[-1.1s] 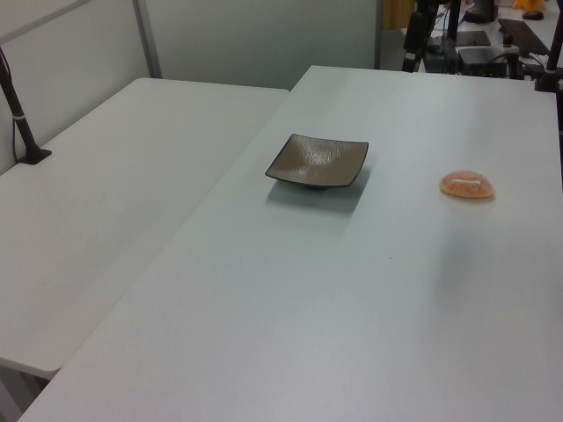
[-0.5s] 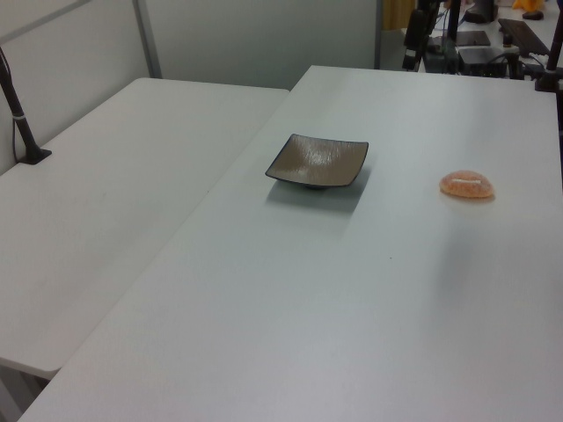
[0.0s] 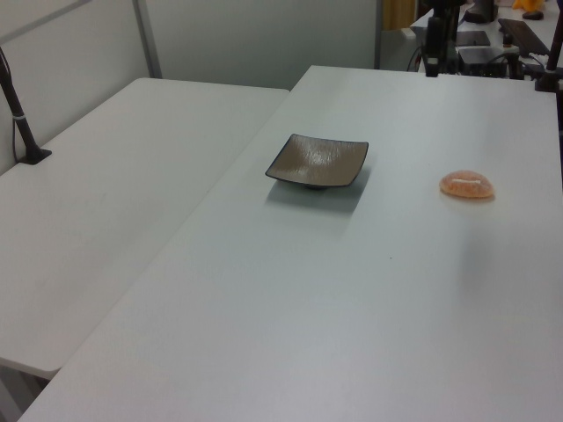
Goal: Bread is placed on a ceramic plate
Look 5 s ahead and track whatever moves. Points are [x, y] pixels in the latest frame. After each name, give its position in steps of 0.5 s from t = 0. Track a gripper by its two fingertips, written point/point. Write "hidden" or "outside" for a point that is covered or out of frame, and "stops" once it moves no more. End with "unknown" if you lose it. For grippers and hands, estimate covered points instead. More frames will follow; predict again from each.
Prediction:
bread roll: [467, 185] [467, 185] [467, 185] [467, 185] [467, 185] [467, 183] [458, 167] [414, 146] [357, 139] [321, 146] [311, 159]
robot gripper: [432, 75]/[434, 57] [468, 110]/[467, 89] [474, 155]/[473, 131] [473, 173]/[471, 154] [468, 184]/[467, 169] [471, 188]/[469, 175] [461, 172]/[460, 160] [417, 151]/[419, 139] [359, 144]/[364, 132] [323, 152]/[329, 140] [310, 162]/[317, 148]

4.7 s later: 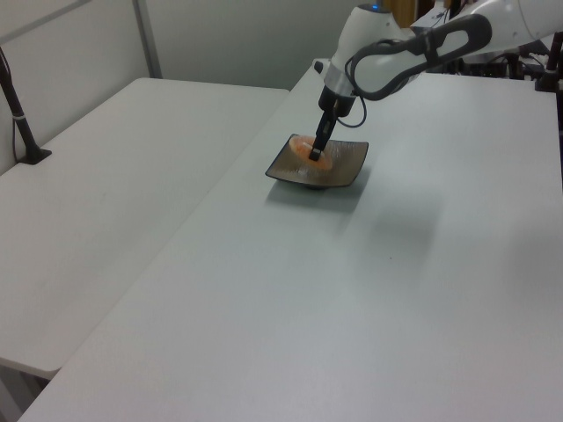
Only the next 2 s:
bread roll: [311, 153] [312, 164] stops
robot gripper: [313, 159]/[319, 147] [307, 164]/[315, 149] [325, 112]/[333, 94] [392, 41]/[397, 27] [443, 47]/[444, 33]

